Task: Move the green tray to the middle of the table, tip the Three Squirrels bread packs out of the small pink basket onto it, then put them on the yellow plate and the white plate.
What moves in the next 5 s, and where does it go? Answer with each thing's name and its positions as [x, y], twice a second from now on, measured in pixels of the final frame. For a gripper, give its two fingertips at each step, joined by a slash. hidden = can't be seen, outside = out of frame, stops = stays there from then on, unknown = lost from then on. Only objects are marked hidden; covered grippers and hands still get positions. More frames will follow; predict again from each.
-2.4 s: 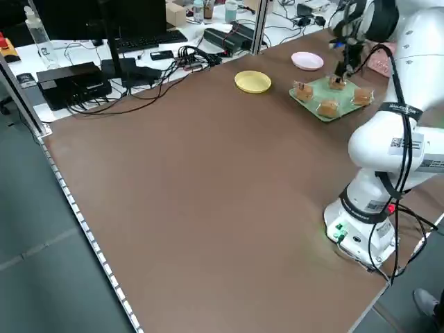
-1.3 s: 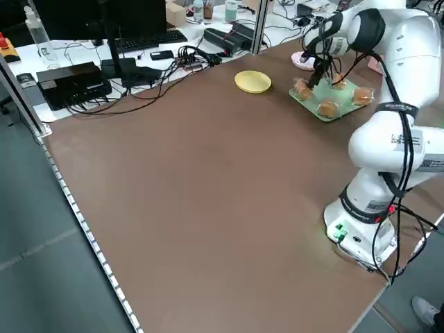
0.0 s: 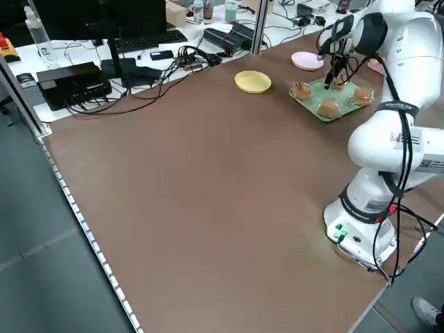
left gripper: [327, 88]/[331, 82] [322, 83]/[327, 78] [318, 79]/[324, 74] [314, 74]/[320, 69] [294, 57]/[305, 56] [274, 41]/[291, 43] [259, 27]/[280, 32] [264, 27]/[284, 30] [271, 35]/[291, 37] [281, 56]/[304, 57] [292, 76]/[316, 77]

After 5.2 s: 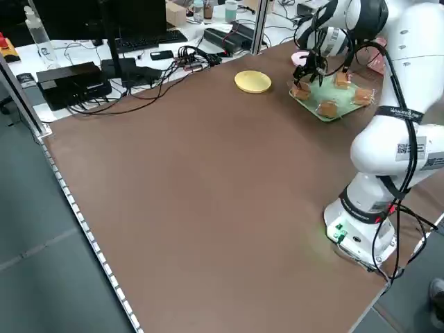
wrapped bread pack: [300, 91] [301, 91] [302, 92] [300, 90] [296, 86] [278, 73] [269, 73] [262, 76] [255, 79] stops
wrapped bread pack: [341, 80] [341, 80] [341, 80] [340, 75] [336, 66] [324, 48] [317, 48] [312, 52] [306, 56] stops
left gripper: [296, 85]/[321, 85] [294, 88]/[318, 90] [292, 92]/[316, 95] [292, 89]/[313, 91] [288, 84]/[306, 85] [269, 73]/[288, 72] [261, 72]/[278, 71] [254, 73]/[272, 73] [248, 75]/[265, 75] [273, 80]/[288, 78] [304, 88]/[314, 83]
right gripper: [343, 74]/[349, 69] [342, 79]/[347, 74] [341, 83]/[345, 78] [339, 77]/[344, 72] [335, 68]/[341, 63] [322, 49]/[329, 44] [315, 48]/[322, 44] [309, 52]/[316, 48] [304, 56]/[311, 53] [313, 60]/[321, 56] [328, 66]/[335, 62]

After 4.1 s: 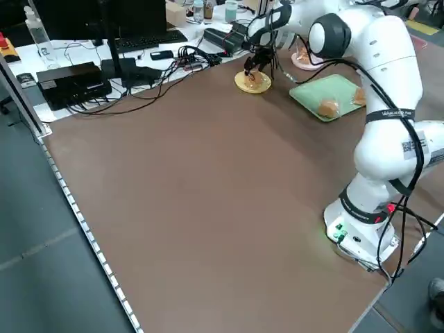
left gripper: [246, 75]/[264, 75] [280, 81]/[294, 78] [307, 91]/[317, 86] [323, 107]/[331, 100] [327, 111]/[339, 105] [324, 108]/[341, 104] [326, 109]/[341, 105] [322, 105]/[338, 102] [321, 102]/[340, 99] [322, 99]/[343, 97] [320, 108]/[342, 105]
right gripper: [302, 57]/[310, 53] [316, 61]/[323, 57] [332, 69]/[339, 65] [353, 85]/[360, 80] [362, 93]/[368, 88] [363, 96]/[367, 90] [359, 96]/[365, 91] [358, 94]/[364, 89] [360, 95]/[365, 90] [361, 98]/[367, 92] [360, 100]/[367, 93]

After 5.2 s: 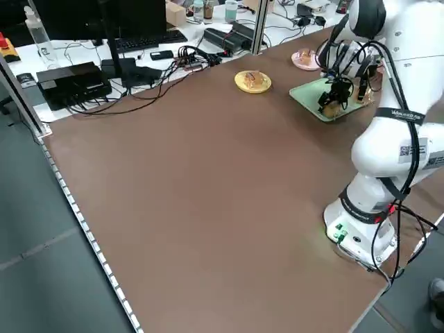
wrapped bread pack: [331, 109] [322, 96] [301, 75] [276, 55] [266, 66] [258, 75] [258, 76] [258, 77] [257, 76] [256, 75] [254, 74]
wrapped bread pack: [364, 96] [353, 73] [335, 58] [317, 50] [315, 51] stops
left gripper: [320, 111]/[342, 108] [313, 98]/[332, 95] [292, 76]/[310, 73] [265, 56]/[284, 53] [256, 67]/[275, 64] [248, 75]/[267, 73] [247, 76]/[269, 74] [246, 76]/[270, 75] [245, 75]/[269, 74] [243, 74]/[268, 73] [243, 72]/[267, 71]
right gripper: [360, 101]/[367, 94] [350, 76]/[357, 70] [332, 59]/[339, 54] [314, 50]/[321, 45] [312, 52]/[319, 47] stops

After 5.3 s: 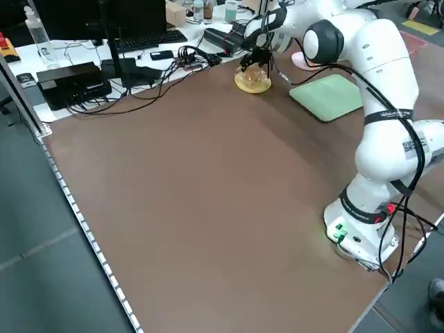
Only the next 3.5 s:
left gripper: [243, 71]/[266, 69] [243, 70]/[265, 68] [244, 67]/[264, 64] [248, 50]/[265, 50] [252, 36]/[266, 38] outside outside outside
right gripper: [310, 53]/[320, 48] [311, 52]/[321, 46] [313, 49]/[323, 43] [318, 40]/[328, 36] [322, 33]/[332, 29] outside outside outside

